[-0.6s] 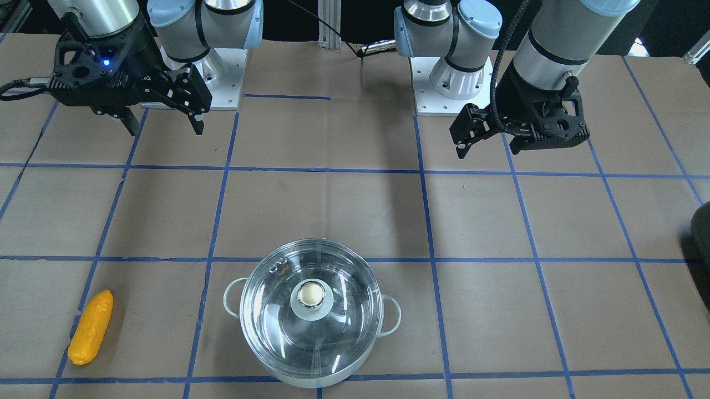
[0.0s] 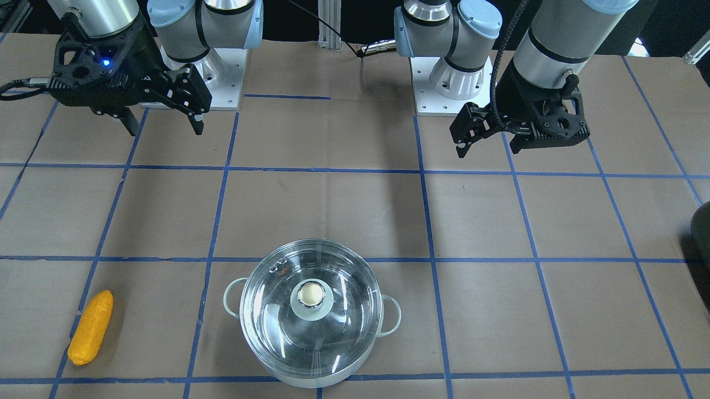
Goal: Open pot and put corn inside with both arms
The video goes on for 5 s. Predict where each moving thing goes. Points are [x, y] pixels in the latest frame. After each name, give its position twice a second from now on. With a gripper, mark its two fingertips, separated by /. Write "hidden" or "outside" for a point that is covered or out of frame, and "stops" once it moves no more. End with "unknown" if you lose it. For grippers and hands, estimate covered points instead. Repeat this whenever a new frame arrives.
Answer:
glass pot lid: [312, 306] [312, 306] [312, 306] [311, 306] [309, 308] [306, 309] [399, 315] [494, 321] [513, 324] [506, 326] [499, 327]
yellow corn cob: [91, 327] [91, 327] [91, 327] [91, 327] [89, 329] [87, 330] [164, 324] [244, 318] [275, 320] [290, 323] [305, 327]
robot's left gripper: [509, 152]/[461, 155] [521, 159]/[468, 164] [448, 247]/[390, 248] [351, 296]/[298, 300] [330, 295]/[280, 299] [319, 294]/[290, 296] [381, 285]/[351, 287] [523, 303]/[496, 306] [524, 322]/[502, 325] [520, 313]/[486, 316] [534, 273]/[489, 277]
robot's right gripper: [200, 133]/[141, 134] [184, 135]/[124, 137] [90, 194]/[27, 197] [92, 312]/[39, 317] [116, 326]/[73, 329] [100, 334]/[81, 335] [87, 325]/[66, 324] [226, 320]/[203, 321] [323, 313]/[304, 314] [326, 318]/[299, 320] [322, 288]/[268, 293]

